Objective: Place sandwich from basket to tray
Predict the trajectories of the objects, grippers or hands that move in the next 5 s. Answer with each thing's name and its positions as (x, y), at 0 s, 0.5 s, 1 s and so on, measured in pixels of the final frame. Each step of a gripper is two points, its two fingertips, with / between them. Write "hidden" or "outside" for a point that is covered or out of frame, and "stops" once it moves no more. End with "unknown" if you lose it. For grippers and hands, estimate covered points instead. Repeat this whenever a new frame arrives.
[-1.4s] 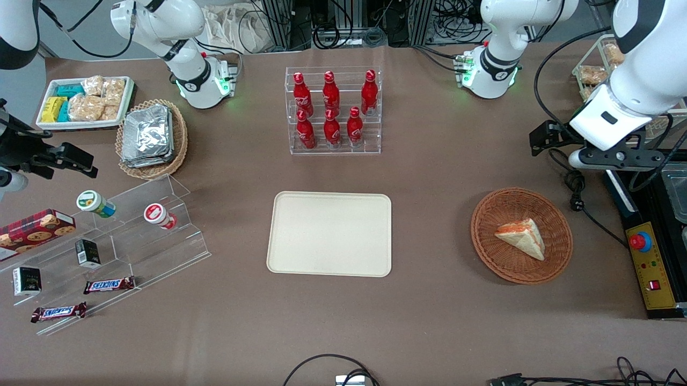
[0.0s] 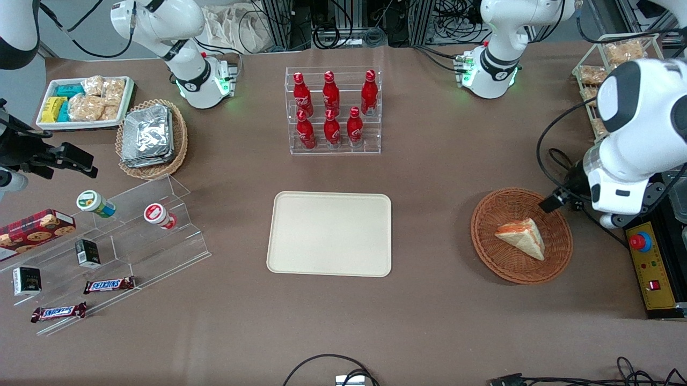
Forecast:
triangular sandwich: (522, 238) (522, 238) (522, 238) (522, 238) (522, 238) (522, 238) (522, 238) (526, 240) (533, 233) (525, 219) (486, 206)
gripper: (543, 207)/(570, 185) (532, 244)/(545, 216) (521, 254)/(530, 226) (522, 252)/(530, 224) (529, 246)/(537, 217) (519, 243)/(527, 215) (514, 245)/(522, 220) (521, 241)/(524, 230) (530, 230)/(533, 224) (531, 206)/(539, 203) (483, 179)/(492, 178)

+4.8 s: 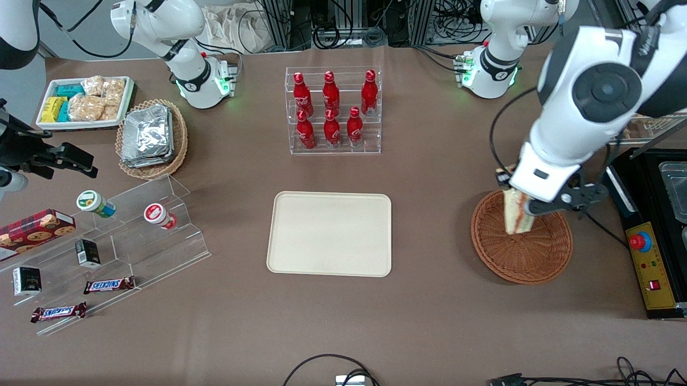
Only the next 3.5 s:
triangular sandwich: (517, 211) (450, 202) (397, 226) (370, 242) (371, 247) stops
gripper: (515, 188)/(524, 186) (449, 179)/(458, 178) (387, 202)/(394, 202) (372, 227)/(378, 227) (367, 235)/(380, 235) (361, 236)/(391, 234) (406, 226)/(443, 223) (509, 204)/(552, 200)

